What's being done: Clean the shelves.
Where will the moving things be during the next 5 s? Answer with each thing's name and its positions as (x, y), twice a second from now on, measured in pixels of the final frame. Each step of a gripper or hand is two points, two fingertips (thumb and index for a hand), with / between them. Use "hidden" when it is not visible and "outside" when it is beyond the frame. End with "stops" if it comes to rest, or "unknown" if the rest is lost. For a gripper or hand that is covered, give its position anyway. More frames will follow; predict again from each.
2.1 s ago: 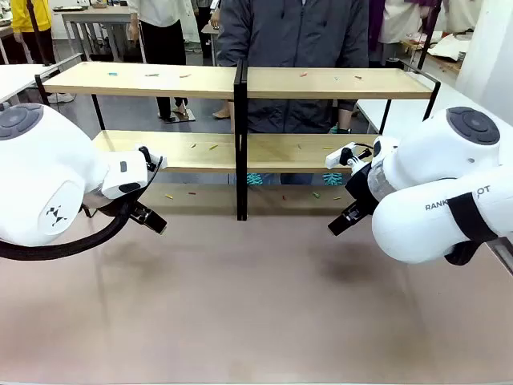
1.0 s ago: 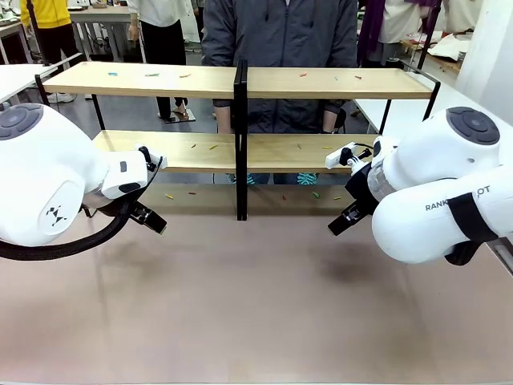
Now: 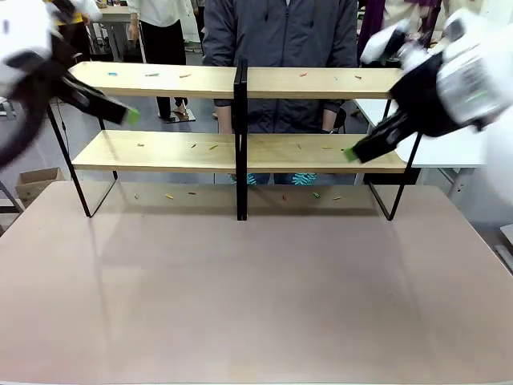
teal microfiber duster: (304, 178) (295, 161) (281, 83) (290, 47) (301, 15) (316, 10) (326, 25) (326, 30) (324, 29) stops
hand on the right: (317, 156)/(320, 166) (309, 138)/(310, 149) (292, 68)/(287, 79) (290, 31)/(285, 40) (291, 1)/(287, 9) (301, 6)/(298, 16) (303, 16)/(300, 26) (303, 18)/(300, 29) (301, 17)/(299, 28) (300, 14)/(297, 26) (300, 12)/(297, 24)
robot's left gripper: (137, 124)/(102, 102) (97, 115)/(64, 88) (97, 80)/(56, 63) (112, 67)/(69, 50) stops
robot's right gripper: (377, 133)/(345, 157) (418, 82)/(378, 110) (407, 97)/(370, 122) (403, 106)/(367, 130) (401, 100)/(365, 123) (405, 90)/(362, 102) (399, 89)/(355, 100) (397, 87)/(353, 99) (396, 82)/(354, 89) (416, 42)/(391, 22) (385, 50)/(371, 15)

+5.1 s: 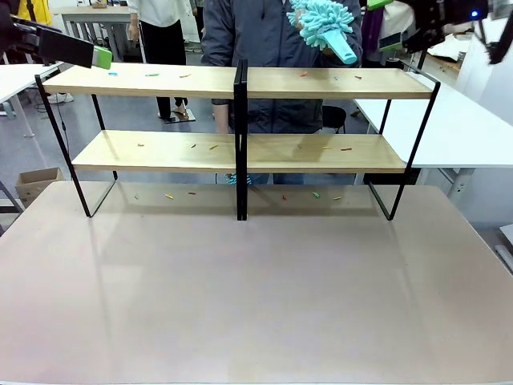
teal microfiber duster: (323, 26) (325, 27) (327, 28) (329, 28) (329, 27) (392, 18) (455, 8) hidden hidden hidden hidden
teal microfiber duster: (238, 178) (239, 178) (239, 178) (240, 178) (241, 178) (243, 178) (238, 179) (229, 178) (248, 165) (266, 152) (270, 157)
hand on the left: (230, 156)/(225, 166) (230, 156)/(225, 166) (231, 156)/(226, 166) (232, 156)/(227, 166) (233, 156)/(228, 166) (235, 157)/(230, 167) (231, 164)/(226, 173) (223, 172)/(216, 179) (235, 152)/(228, 160) (247, 132)/(240, 140) (251, 129)/(245, 137)
hand on the right: (300, 12)/(297, 23) (302, 14)/(300, 25) (304, 14)/(301, 26) (306, 14)/(304, 26) (298, 10)/(300, 21) (310, 74)/(314, 85) (325, 152)/(328, 162) (314, 174)/(319, 181) (299, 159)/(301, 168) (283, 144)/(284, 156) (308, 155)/(307, 167)
robot's right gripper: (378, 48)/(367, 9) (360, 71)/(347, 39) (351, 66)/(338, 34) (338, 57)/(335, 49) (337, 58)/(334, 50) (353, 39)/(352, 34) outside outside outside outside outside

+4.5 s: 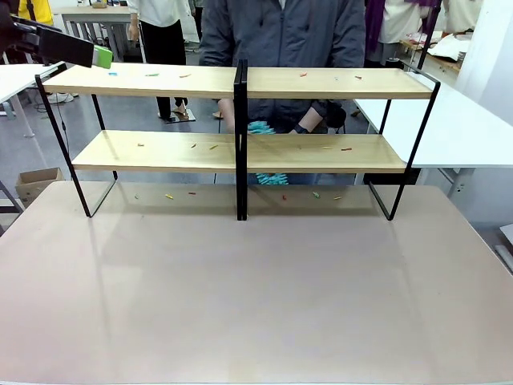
teal microfiber duster: hidden hidden hidden (501, 221) (482, 224) (451, 228) (410, 226) (355, 222) (334, 216) (323, 210) (343, 210)
teal microfiber duster: (266, 152) (270, 157) (266, 160) (235, 160) (206, 162) (179, 164) (145, 166) (126, 171) (132, 170) (144, 166) (171, 162)
light green scrap: (136, 197) (136, 197) (136, 197) (136, 197) (136, 197) (136, 197) hidden hidden hidden (105, 192) (105, 192)
yellow scrap: (169, 197) (169, 197) (169, 197) (169, 197) hidden hidden hidden hidden hidden (87, 192) (87, 192)
hand on the left: (247, 132)/(240, 140) (251, 129)/(245, 137) (251, 126)/(245, 134) (231, 123)/(223, 129) (213, 125)/(203, 129) (195, 129)/(185, 132) (175, 131)/(163, 134) (168, 133)/(154, 135) (173, 134)/(159, 136) (182, 134)/(167, 136) (200, 136)/(186, 137)
hand on the right: (283, 144)/(284, 156) (308, 155)/(307, 167) (327, 163)/(325, 174) (321, 157)/(321, 168) (318, 155)/(319, 166) (316, 155)/(317, 166) (316, 155)/(317, 166) stops
robot's right gripper: outside outside outside outside outside (510, 251)/(507, 253) (482, 247)/(478, 250) (389, 245)/(386, 247) (354, 247)/(351, 248) (340, 233)/(337, 234) (365, 234)/(360, 234)

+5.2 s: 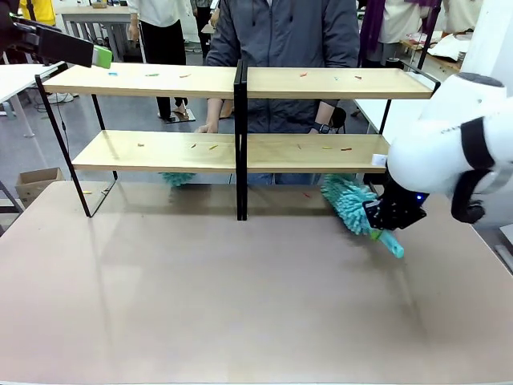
teal microfiber duster: (360, 212) (385, 212) (403, 221) (422, 231) (440, 240) (459, 250) (477, 260) (471, 179) (491, 73) (483, 90) (466, 138)
teal microfiber duster: (186, 160) (221, 162) (223, 163) (224, 164) (226, 165) (227, 166) (229, 167) (223, 117) (214, 106) (180, 118) (139, 133)
hand on the left: (209, 138)/(196, 138) (221, 144)/(212, 148) (222, 143)/(213, 148) (222, 143)/(214, 147) (223, 142)/(215, 147) (224, 141)/(216, 147) (224, 140)/(217, 146) (202, 79)/(192, 82) (199, 65)/(188, 70) (179, 79)/(167, 82) (153, 95)/(140, 97)
hand on the right: (311, 155)/(312, 166) (313, 155)/(315, 166) (315, 155)/(317, 166) (316, 155)/(318, 166) (318, 156)/(320, 166) (320, 156)/(322, 167) (321, 156)/(323, 167) (322, 156)/(324, 166) (322, 156)/(324, 166) (319, 156)/(321, 166) (316, 156)/(318, 167)
robot's right gripper: (378, 238)/(373, 238) (398, 237)/(392, 237) (381, 244)/(376, 244) (480, 279)/(476, 280) outside outside outside outside outside outside outside

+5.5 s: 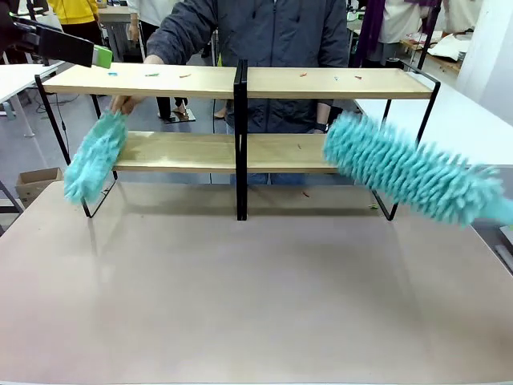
teal microfiber duster: (449, 186) (416, 203) (384, 220) (355, 226) (330, 215) (333, 212) (356, 215) (378, 218) (378, 231) (403, 257) (459, 225)
teal microfiber duster: (99, 148) (142, 148) (185, 148) (210, 148) hidden hidden hidden (256, 115) (264, 116) (286, 118) (323, 121)
red scrap: (306, 194) hidden hidden hidden hidden hidden hidden hidden hidden (353, 205) (353, 205)
yellow scrap: (374, 209) (374, 209) (374, 209) (374, 209) hidden hidden hidden hidden hidden hidden (335, 219)
hand on the left: (127, 111)/(113, 111) (155, 119)/(143, 121) (184, 127)/(173, 131) (205, 141)/(196, 147) (213, 165)/(207, 173) (220, 156)/(214, 164) (227, 124)/(220, 133) (234, 93)/(226, 102) (262, 82)/(253, 89) (295, 81)/(285, 86) (319, 86)/(309, 93)
hand on the right: (313, 156)/(314, 167) (310, 160)/(309, 171) (306, 164)/(304, 175) (305, 168)/(304, 178) (309, 172)/(311, 181) (311, 171)/(315, 179) (313, 165)/(316, 174) (315, 159)/(317, 169) (323, 157)/(325, 167) (331, 155)/(333, 165) (333, 154)/(336, 164)
robot's right gripper: outside outside (431, 259)/(428, 260) (380, 251)/(377, 251) (347, 233)/(344, 232) (351, 242)/(347, 242) (385, 240)/(380, 239) (399, 247)/(394, 246) (386, 249)/(381, 249) (443, 272)/(439, 273) outside

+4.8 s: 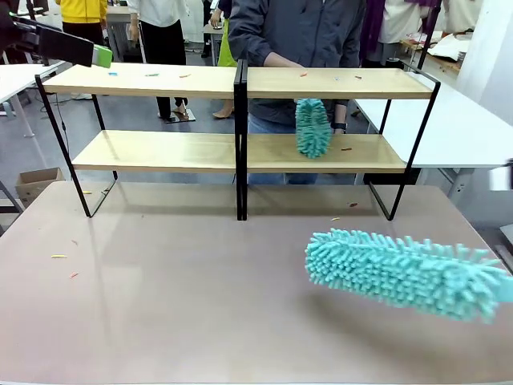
teal microfiber duster: (445, 282) (479, 138) (491, 84) (488, 90) (482, 101) (467, 149) (446, 206) (416, 246) (412, 242) (403, 210) (386, 209)
teal microfiber duster: (311, 120) (341, 123) (343, 122) (328, 117) (296, 130) (243, 170) (228, 178) hidden (213, 142) (198, 51) (191, 38)
yellow scrap: (329, 148) hidden hidden hidden (406, 201) hidden hidden (406, 201) (406, 201) hidden hidden
red scrap: (346, 149) hidden hidden hidden (408, 194) hidden hidden (408, 194) (408, 194) hidden hidden
hand on the left: (313, 83)/(303, 87) (329, 91)/(319, 101) (324, 96)/(314, 108) (305, 99)/(296, 109) (274, 116)/(266, 124) (235, 149)/(229, 156) (223, 159)/(217, 168) (215, 170)/(209, 177) (200, 123)/(193, 130) (173, 38)/(163, 47) (170, 10)/(162, 21)
hand on the right: (333, 154)/(336, 164) (333, 154)/(336, 164) (333, 154)/(336, 164) (333, 154)/(336, 164) (333, 154)/(336, 164) (325, 156)/(327, 167) (313, 163)/(315, 173) (313, 175)/(316, 183) (309, 167)/(309, 176) (305, 159)/(306, 170) (317, 157)/(319, 168)
robot's right gripper: outside outside outside outside outside outside outside (484, 252)/(485, 256) (472, 250)/(473, 254) (459, 219)/(459, 223) (432, 225)/(431, 228)

